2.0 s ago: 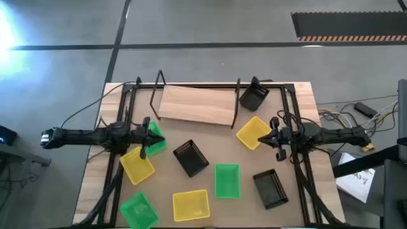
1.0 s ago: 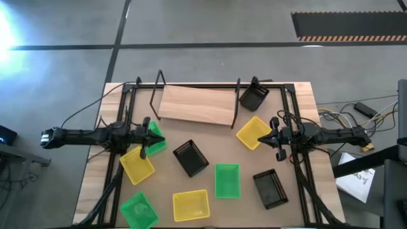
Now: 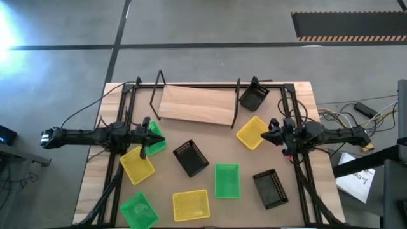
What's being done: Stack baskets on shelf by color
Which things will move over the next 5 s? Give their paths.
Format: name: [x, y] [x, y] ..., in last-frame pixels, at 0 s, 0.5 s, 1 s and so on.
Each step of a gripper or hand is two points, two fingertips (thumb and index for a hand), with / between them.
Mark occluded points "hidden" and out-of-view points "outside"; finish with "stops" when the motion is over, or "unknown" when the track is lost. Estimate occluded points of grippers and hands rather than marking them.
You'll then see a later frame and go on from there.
yellow basket: [254, 133] [254, 133] [254, 133] [254, 133] [254, 133] [254, 133] [252, 124] [237, 89] [216, 97] [222, 102] [223, 102]
robot's right gripper: [258, 136]/[258, 136] [252, 128]/[252, 128] [238, 150]/[238, 149] [225, 161]/[226, 155] [244, 145]/[249, 138] [242, 140]/[247, 135] [252, 139]/[252, 139] [229, 108]/[230, 108] [215, 110]/[215, 110] [221, 114]/[221, 114] [224, 117]/[224, 113]

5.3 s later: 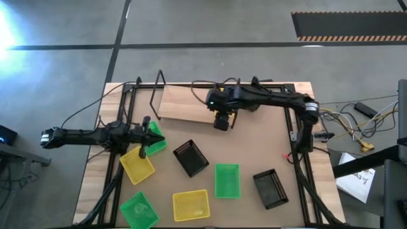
black basket: [191, 158] [191, 158] [191, 158] [191, 158] [191, 158] [191, 158] [191, 157] [190, 155] [190, 156] [190, 145] [183, 120]
robot's left gripper: [165, 139]/[165, 139] [159, 123]/[159, 123] [184, 129]/[184, 129] [203, 163]/[203, 163] [210, 181]/[213, 184] [202, 169]/[206, 174] [197, 165]/[202, 169] [199, 165]/[203, 170] [196, 166]/[199, 169] [196, 164]/[196, 164] [186, 129]/[186, 129]
robot's right gripper: [219, 115]/[220, 109] [220, 129]/[222, 125] [231, 139]/[232, 137] [249, 154]/[249, 153] [254, 158]/[254, 157] [254, 160]/[254, 158] [254, 160]/[254, 158] [255, 160]/[254, 158] [254, 160]/[254, 158] [253, 155]/[253, 153] [247, 151]/[247, 149]

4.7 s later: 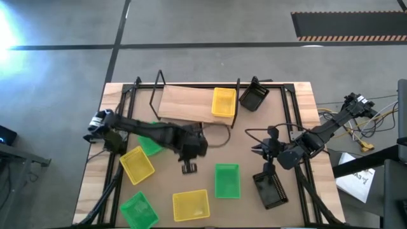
black basket: [189, 138] [179, 108] [176, 102] [174, 100] [173, 100] [173, 100] [172, 99] [170, 98] stops
robot's left gripper: [195, 151]/[195, 151] [179, 121]/[179, 121] [170, 114]/[170, 114] [170, 111]/[170, 112] [170, 104]/[170, 111] [188, 99]/[190, 105] [201, 111]/[203, 118] [202, 114]/[204, 121] [202, 115]/[204, 122] [194, 121]/[195, 128] [189, 126]/[190, 134]
robot's right gripper: [252, 151]/[252, 149] [245, 149]/[245, 147] [233, 149]/[234, 148] [226, 148]/[227, 147] [239, 143]/[241, 139] [234, 130]/[235, 129] [234, 117]/[234, 117] [237, 109]/[237, 109] [235, 108]/[235, 108] [236, 160]/[236, 159] [228, 203]/[228, 195]

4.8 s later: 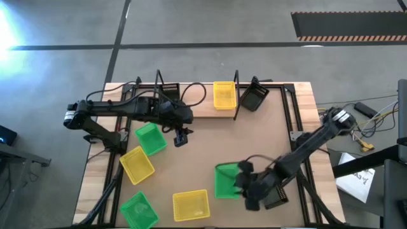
green basket: [227, 181] [219, 164] [210, 148] [200, 122] [191, 96] [194, 96] stops
robot's left gripper: [192, 123]/[193, 131] [187, 131]/[188, 139] [170, 123]/[171, 132] [168, 122]/[170, 129] [166, 108]/[170, 114] [164, 102]/[169, 108] [167, 107]/[171, 113] [172, 118]/[175, 124] [184, 136]/[186, 142] [174, 164]/[176, 168] [148, 179]/[151, 183]
robot's right gripper: [234, 194]/[233, 188] [231, 198]/[231, 194] [223, 181]/[223, 181] [197, 123]/[197, 123] [196, 108]/[196, 108] [201, 106]/[201, 105] [202, 107]/[202, 102] [212, 130]/[213, 126] [253, 178]/[254, 173] [264, 191]/[265, 182] [254, 188]/[256, 180]

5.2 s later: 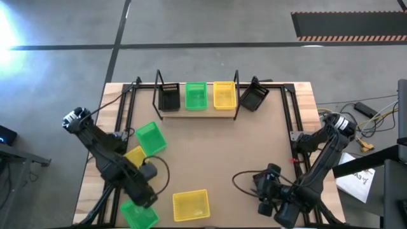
yellow basket: [191, 205] [191, 205] [191, 205] [199, 193] [207, 181] [211, 155] [207, 144] [208, 137] [213, 127] [218, 114] [224, 101]
robot's left gripper: [144, 190]/[149, 197] [153, 196]/[156, 206] [192, 187]/[193, 196] [196, 193]/[196, 195] [204, 167]/[204, 167] [205, 144]/[205, 144] [203, 132]/[203, 132] [203, 128]/[203, 130] [193, 108]/[196, 117] [186, 100]/[190, 108] [192, 102]/[198, 109]
robot's right gripper: [252, 190]/[253, 183] [248, 191]/[250, 186] [248, 188]/[249, 184] [252, 194]/[253, 191] [249, 186]/[251, 183] [234, 154]/[240, 148] [218, 133]/[222, 128] [216, 129]/[216, 128] [216, 102]/[216, 101] [222, 77]/[222, 77] [225, 84]/[225, 84]

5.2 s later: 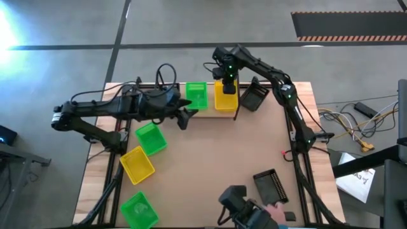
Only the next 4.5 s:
black basket: [270, 189] [270, 189] [270, 189] [270, 189] [270, 189] [270, 189] [270, 189] [238, 168] [206, 147] [186, 134]
human hand: [265, 207]/[279, 203] [268, 212]/[280, 216] outside outside outside outside outside outside outside outside
robot's left gripper: [192, 101]/[197, 109] [191, 102]/[196, 109] [182, 102]/[187, 111] [175, 106]/[180, 115] [175, 107]/[179, 117] [177, 107]/[181, 117] [190, 108]/[195, 118] [192, 111]/[195, 120] [170, 107]/[174, 116] [165, 128]/[165, 139]
robot's right gripper: [225, 84]/[225, 84] [223, 81]/[223, 75] [206, 97]/[207, 94] [202, 144]/[202, 144] [241, 174]/[241, 174] [281, 209]/[277, 201] [277, 210]/[275, 204] [258, 188]/[258, 188] [208, 151]/[208, 151] [189, 145]/[189, 145]

